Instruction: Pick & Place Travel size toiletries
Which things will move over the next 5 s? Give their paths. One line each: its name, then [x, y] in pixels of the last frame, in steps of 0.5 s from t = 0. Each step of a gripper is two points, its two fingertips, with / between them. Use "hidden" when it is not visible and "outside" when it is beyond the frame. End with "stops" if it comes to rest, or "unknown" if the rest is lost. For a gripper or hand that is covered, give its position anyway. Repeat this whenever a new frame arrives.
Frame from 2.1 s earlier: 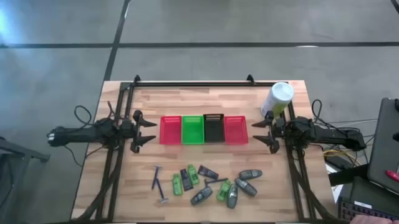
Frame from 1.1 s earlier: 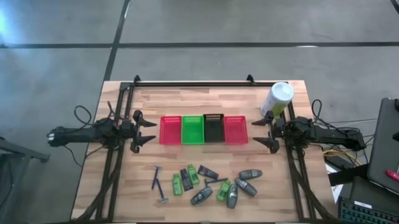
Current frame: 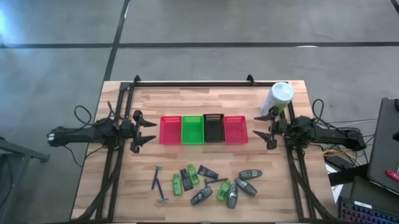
robot's left gripper: [157, 126]/[156, 137] [157, 126]/[156, 137] [157, 126]/[156, 137] [157, 126]/[156, 137] [157, 126]/[156, 137] [157, 126]/[156, 137] [147, 117]/[143, 127] [147, 117]/[143, 127] [153, 121]/[150, 131] stops
robot's right gripper: [252, 131]/[253, 119] [252, 130]/[253, 120] [252, 130]/[253, 120] [252, 131]/[253, 119] [252, 132]/[253, 118] [252, 132]/[253, 117] [266, 111]/[259, 110] [264, 113]/[256, 113] [258, 152]/[264, 141] [258, 177]/[255, 163] [252, 182]/[249, 168]

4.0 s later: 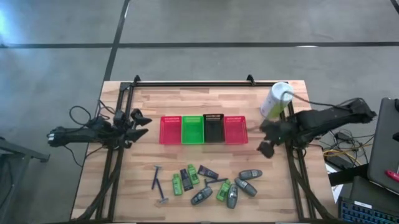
gray roll-on bottle: [251, 174] hidden hidden hidden hidden hidden hidden [233, 131] [231, 131] hidden hidden
robot's left gripper: [153, 121]/[150, 131] [154, 122]/[151, 131] [155, 123]/[152, 132] [155, 123]/[152, 132] [154, 122]/[151, 131] [154, 120]/[152, 129] [154, 120]/[152, 129] [154, 120]/[152, 129] [155, 122]/[151, 128] [153, 117]/[149, 120] [154, 121]/[157, 123]
robot's right gripper: [258, 152]/[264, 141] [258, 177]/[255, 163] [252, 182]/[249, 168] [250, 179]/[248, 168] [248, 169]/[250, 161] [236, 126]/[243, 124] [229, 132]/[237, 131] [227, 131]/[236, 131] [223, 127]/[234, 126] [221, 134]/[230, 129] [226, 134]/[234, 130]

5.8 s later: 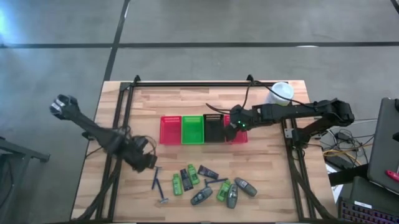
blue disposable razor: [155, 177] hidden hidden hidden hidden [164, 134] [167, 129] stops
robot's left gripper: [142, 159]/[152, 162] [148, 169]/[158, 172] [153, 174]/[162, 176] [156, 174]/[159, 175] [160, 168]/[162, 168] [164, 128]/[165, 128] [169, 126]/[170, 126] [168, 124]/[170, 124] [169, 125]/[173, 126] [165, 126]/[171, 128] [152, 163]/[159, 164]
robot's right gripper: [225, 131]/[234, 124] [225, 131]/[234, 123] [226, 131]/[234, 124] [227, 131]/[233, 124] [228, 127]/[234, 121] [228, 125]/[235, 119] [228, 122]/[236, 117] stops

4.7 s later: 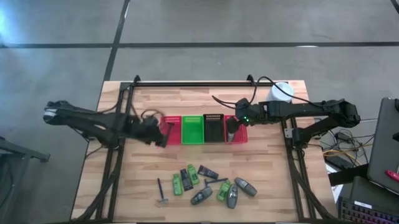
blue disposable razor: [161, 191] [161, 191] hidden hidden hidden hidden hidden [170, 126] [170, 129] stops
robot's left gripper: [159, 139]/[165, 141] [155, 174]/[162, 174] [156, 186]/[164, 185] [156, 190]/[164, 190] [157, 188]/[159, 188] [162, 175]/[164, 175] [168, 130]/[169, 130] [172, 122]/[173, 122] [171, 126]/[172, 127] [171, 127]/[175, 128] [170, 134]/[177, 136]

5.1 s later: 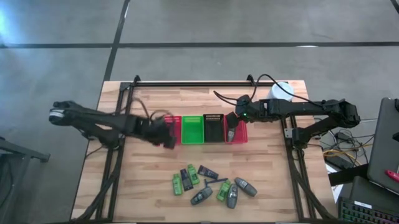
robot's left gripper: [166, 141]/[173, 143] [163, 157]/[171, 159] [164, 164]/[173, 167] [168, 161]/[176, 163] [169, 154]/[177, 159] [167, 145]/[173, 153] [166, 145]/[172, 152] [166, 144]/[172, 151] [167, 142]/[173, 149] [167, 140]/[173, 147] [167, 139]/[173, 146]
robot's right gripper: [228, 117]/[239, 112] [227, 118]/[239, 112] [227, 125]/[237, 119] [251, 177]/[252, 164] [245, 196]/[251, 182] [241, 197]/[247, 183] [244, 191]/[251, 182] [241, 168]/[248, 165] [237, 128]/[244, 128] [233, 132]/[241, 132] [230, 132]/[242, 131]

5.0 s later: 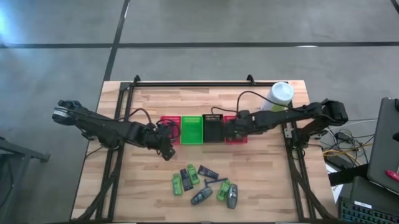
small green bottle: [177, 185] [177, 185] [177, 185] [177, 185] hidden hidden hidden hidden [191, 129] [193, 129] [195, 130]
robot's left gripper: [167, 139]/[173, 146] [166, 143]/[172, 151] [162, 158]/[170, 162] [167, 176]/[176, 178] [172, 183]/[181, 184] [173, 181]/[180, 183] [177, 170]/[183, 171] [185, 128]/[191, 130] [189, 125]/[194, 127] [187, 124]/[197, 127] [185, 153]/[188, 165]
robot's right gripper: [230, 132]/[242, 131] [232, 141]/[245, 138] [237, 146]/[249, 142] [237, 146]/[249, 139] [237, 147]/[248, 138] [238, 146]/[248, 137] [238, 146]/[248, 137] [239, 140]/[251, 134] stops

